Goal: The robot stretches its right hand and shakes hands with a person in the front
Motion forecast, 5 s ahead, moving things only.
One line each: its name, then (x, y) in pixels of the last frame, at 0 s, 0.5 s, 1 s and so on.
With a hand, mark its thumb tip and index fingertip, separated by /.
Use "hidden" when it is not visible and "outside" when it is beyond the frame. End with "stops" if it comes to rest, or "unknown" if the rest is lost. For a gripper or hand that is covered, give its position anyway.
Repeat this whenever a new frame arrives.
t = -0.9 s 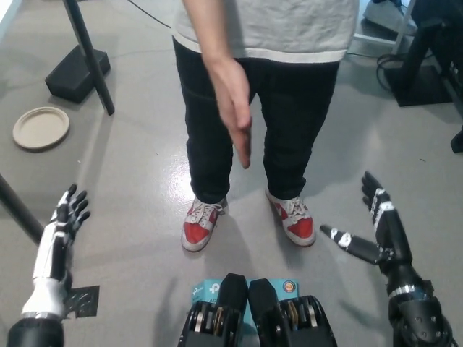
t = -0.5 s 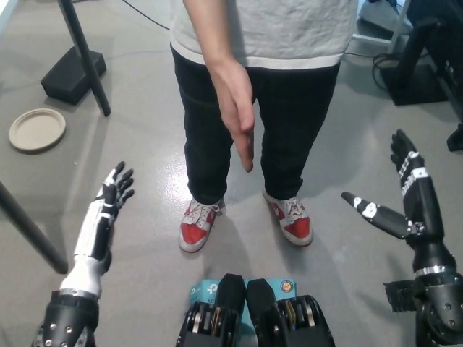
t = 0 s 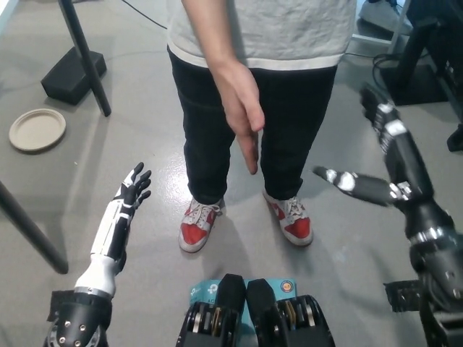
right robot hand: (314, 170)/(364, 85) (245, 140)/(264, 48) (237, 130)/(284, 71) (222, 112)/(265, 65) (228, 86)/(261, 55) (226, 44)/(269, 29) (220, 28)/(275, 10) (249, 100)/(269, 77) (218, 41)/(257, 20) (226, 29)/(281, 10) (253, 82)/(284, 57)
human hand: (258, 129)/(253, 173) (284, 113)/(290, 159) (324, 77)/(315, 95) (298, 69)/(300, 87) (293, 61)/(298, 76) (310, 39)/(309, 54) (320, 20)/(317, 35) (304, 82)/(304, 100) (300, 22)/(303, 31) (333, 18)/(337, 24) (322, 61)/(323, 75)

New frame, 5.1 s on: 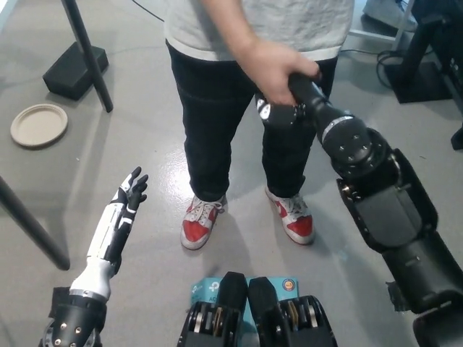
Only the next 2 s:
right robot hand: (258, 95)/(284, 69) (252, 106)/(277, 57) (251, 109)/(258, 12) (333, 184)/(364, 104) (331, 224)/(357, 160)
human hand: (318, 71)/(317, 87) (305, 63)/(301, 94) (265, 28)/(259, 121) (175, 93)/(167, 125) (19, 72)/(6, 90)

